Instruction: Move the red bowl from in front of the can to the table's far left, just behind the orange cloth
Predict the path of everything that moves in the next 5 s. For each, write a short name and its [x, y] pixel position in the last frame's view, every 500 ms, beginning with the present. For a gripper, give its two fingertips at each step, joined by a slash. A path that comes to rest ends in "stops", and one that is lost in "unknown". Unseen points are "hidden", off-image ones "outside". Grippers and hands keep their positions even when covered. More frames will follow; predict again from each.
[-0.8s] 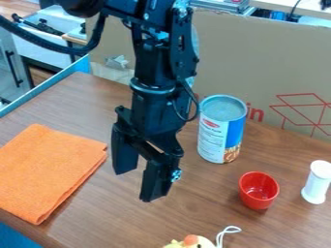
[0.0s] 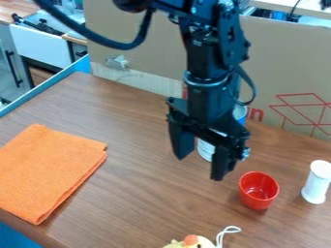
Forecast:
red bowl: [259, 191] [259, 191] [259, 191] [256, 193] [245, 184] [218, 162] [139, 111] [74, 94] [50, 98] [42, 103] [44, 106]
black robot gripper: [182, 158]/[217, 179] [212, 165]/[249, 180] [220, 178]/[258, 193] [222, 189]/[249, 197] [215, 183]/[233, 185] [194, 162]/[207, 162] [117, 114]/[130, 110] [56, 98]/[68, 96] [34, 104]/[44, 99] [27, 109]/[36, 105] [15, 95]/[35, 93]

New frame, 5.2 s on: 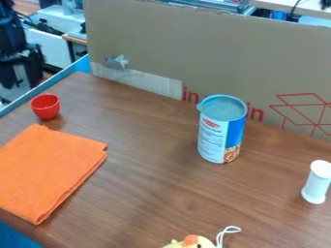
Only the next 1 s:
black robot gripper: [8, 88]/[34, 87] [27, 90]/[57, 96] [85, 115]/[112, 128]

